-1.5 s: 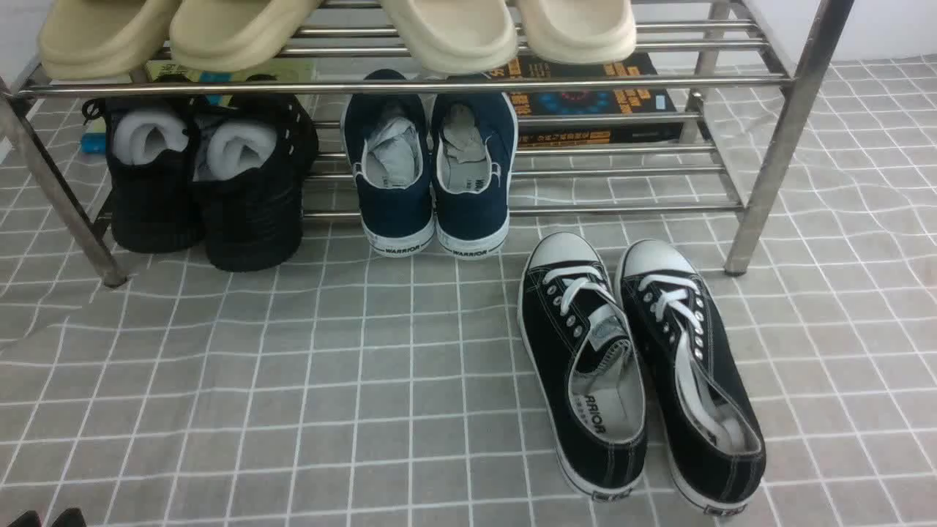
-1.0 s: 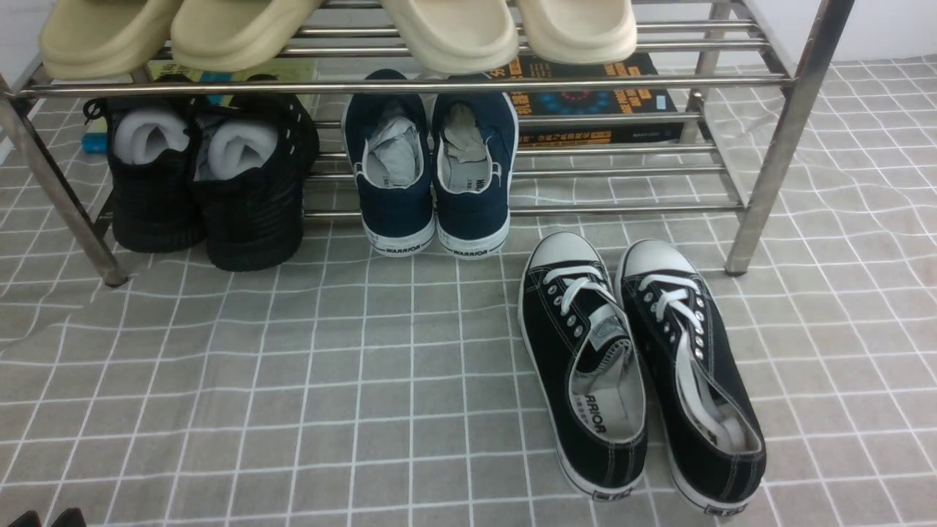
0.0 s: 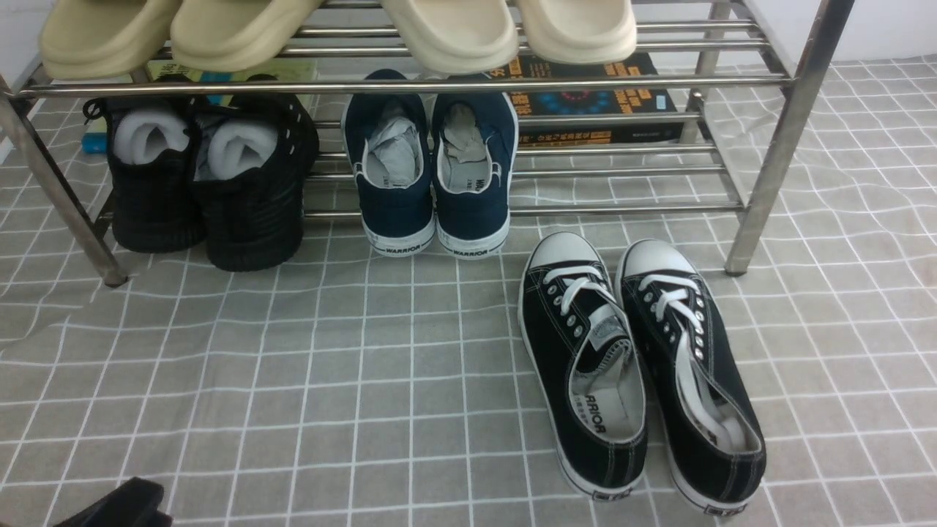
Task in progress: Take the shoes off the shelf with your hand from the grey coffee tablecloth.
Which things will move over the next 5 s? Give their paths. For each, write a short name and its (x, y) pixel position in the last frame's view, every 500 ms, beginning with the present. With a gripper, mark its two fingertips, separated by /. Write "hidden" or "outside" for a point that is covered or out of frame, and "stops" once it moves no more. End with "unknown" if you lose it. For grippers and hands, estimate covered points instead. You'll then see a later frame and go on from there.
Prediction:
black knit sneaker: (158, 164) (158, 164) (158, 164) (158, 164) (158, 164) (157, 166) (157, 175) (142, 232) (60, 380) (65, 398) (88, 392)
robot's left gripper: (150, 524)/(143, 496) (58, 374)/(59, 374) (115, 206)/(143, 146) (104, 197)/(127, 139) (108, 220)/(128, 165) (112, 216)/(127, 160) (137, 238)/(143, 220) (109, 260)/(112, 255) outside outside (8, 432)/(15, 427)

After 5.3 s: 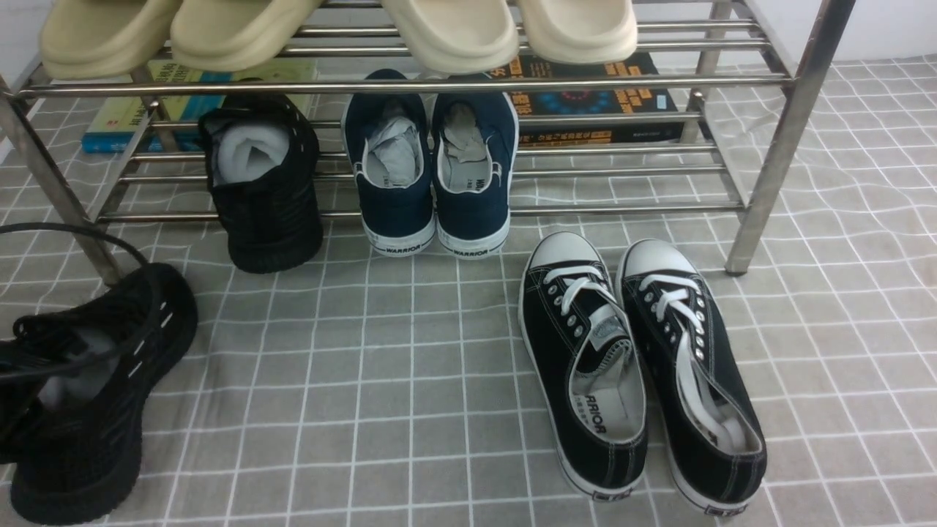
black knit sneaker: (263, 179) (263, 179) (263, 179) (265, 188) (239, 282) (221, 373) (223, 397) stops
robot's left gripper: (10, 448)/(26, 436) (18, 318)/(79, 265) (197, 196)/(240, 150) (244, 225)/(256, 210) (170, 308)/(173, 306) (143, 444)/(146, 443) (119, 425)/(164, 406) (116, 392)/(117, 392) (166, 457)/(166, 457) (120, 475)/(122, 475) outside

